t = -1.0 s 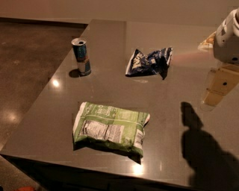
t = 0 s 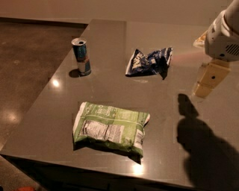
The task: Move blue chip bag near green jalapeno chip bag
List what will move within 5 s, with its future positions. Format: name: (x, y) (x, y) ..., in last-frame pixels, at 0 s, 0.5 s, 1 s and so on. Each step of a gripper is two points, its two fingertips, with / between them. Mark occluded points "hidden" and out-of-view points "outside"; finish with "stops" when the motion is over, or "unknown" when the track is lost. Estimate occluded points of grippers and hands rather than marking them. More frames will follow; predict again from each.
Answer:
blue chip bag: (149, 63) (149, 63) (149, 63) (149, 63) (149, 63) (149, 63) (149, 63) (149, 68) (153, 72) (152, 79) (147, 90)
robot gripper: (197, 99)/(195, 45) (184, 91)/(187, 43) (172, 84)/(180, 44) (164, 81)/(173, 46) (161, 78)/(170, 48) (158, 76)/(167, 49) (158, 72)/(162, 60) (163, 67)/(162, 64) (168, 65)/(168, 63) (169, 72)/(168, 69) (167, 80)/(166, 76)

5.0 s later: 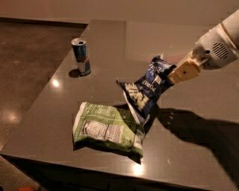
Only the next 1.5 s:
blue chip bag: (147, 90) (142, 94) (142, 103) (144, 112)
robot gripper: (167, 80)/(166, 76) (162, 84)/(162, 81) (161, 88)/(163, 78) (160, 93)/(165, 76)

